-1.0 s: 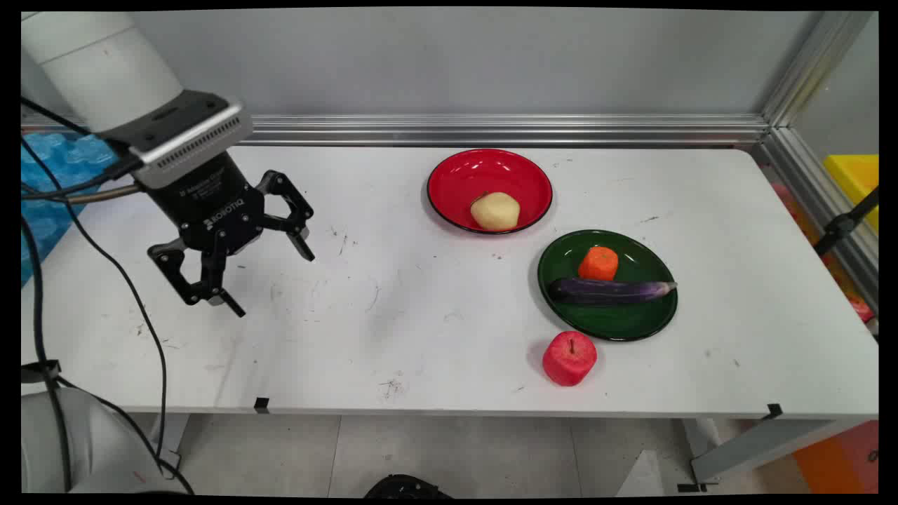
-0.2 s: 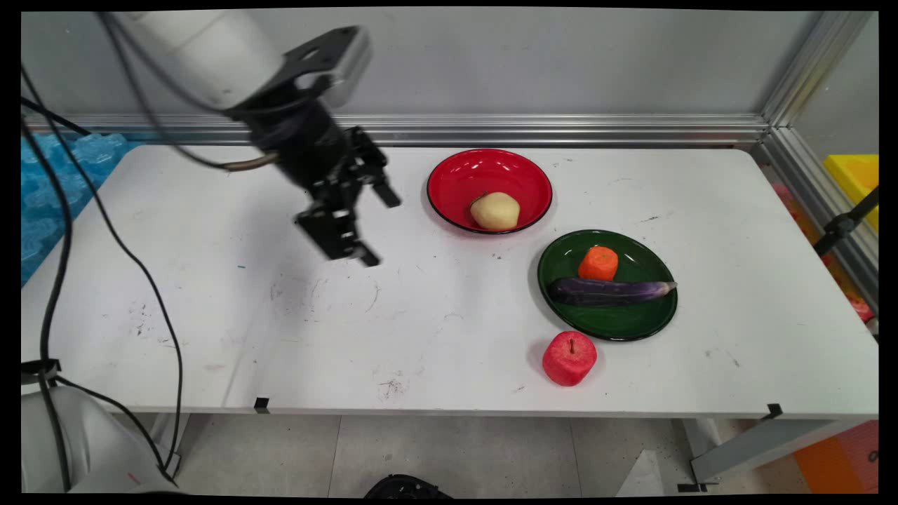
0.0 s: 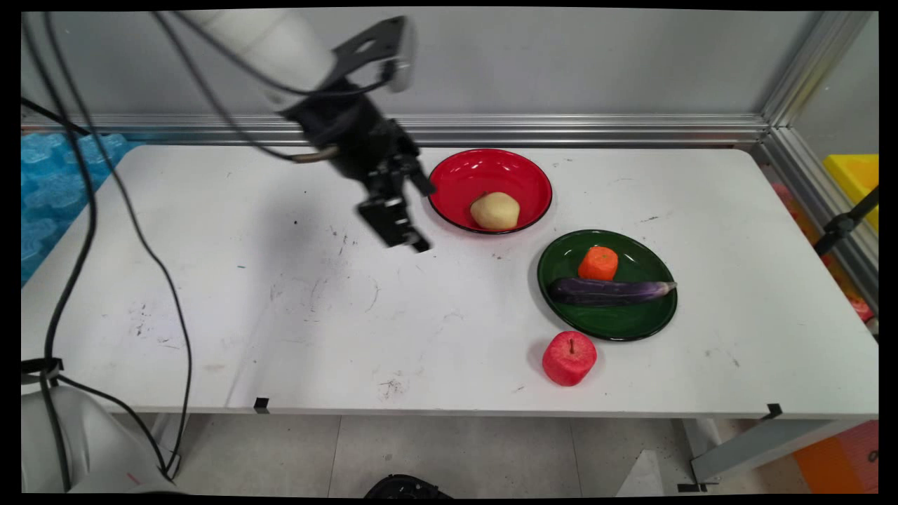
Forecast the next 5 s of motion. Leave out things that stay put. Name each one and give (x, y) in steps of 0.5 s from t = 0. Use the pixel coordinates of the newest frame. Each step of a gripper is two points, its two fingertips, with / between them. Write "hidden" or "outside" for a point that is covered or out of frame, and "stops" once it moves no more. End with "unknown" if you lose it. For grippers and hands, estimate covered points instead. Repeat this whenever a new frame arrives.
orange carrot piece: (598, 265) (598, 265) (598, 265) (598, 265) (598, 265) (598, 265) (597, 265) (596, 262) (597, 250) (557, 232) (517, 232)
black two-finger gripper: (425, 250)/(432, 194) (524, 240)/(503, 191) (578, 245)/(547, 201) (607, 257)/(572, 217) (624, 268)/(581, 236) (630, 273)/(580, 246) (628, 275)/(583, 251) (618, 268)/(586, 254) (616, 256)/(586, 240) (571, 241)/(552, 221) (523, 244)/(515, 221)

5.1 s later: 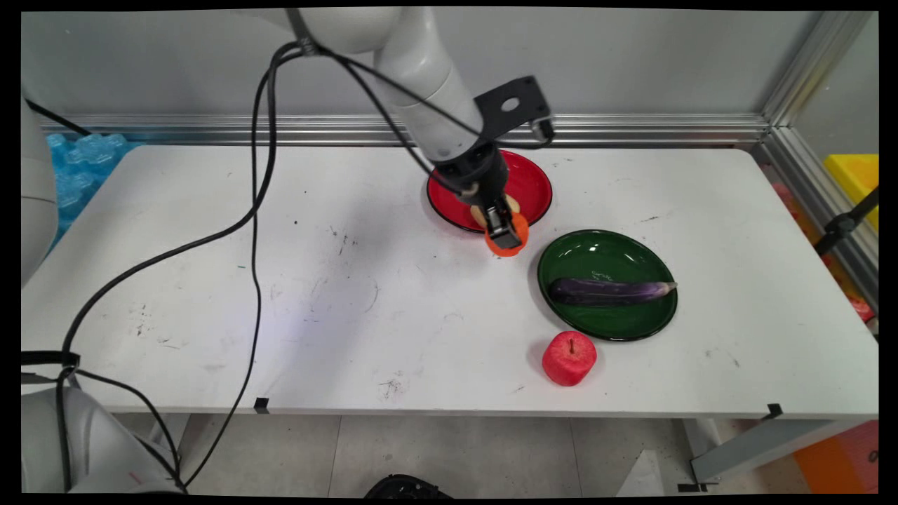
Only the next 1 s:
orange carrot piece: (507, 234) (491, 248) (485, 261)
black two-finger gripper: (509, 247)/(505, 223) (489, 259)/(494, 237) (482, 272)/(489, 249)

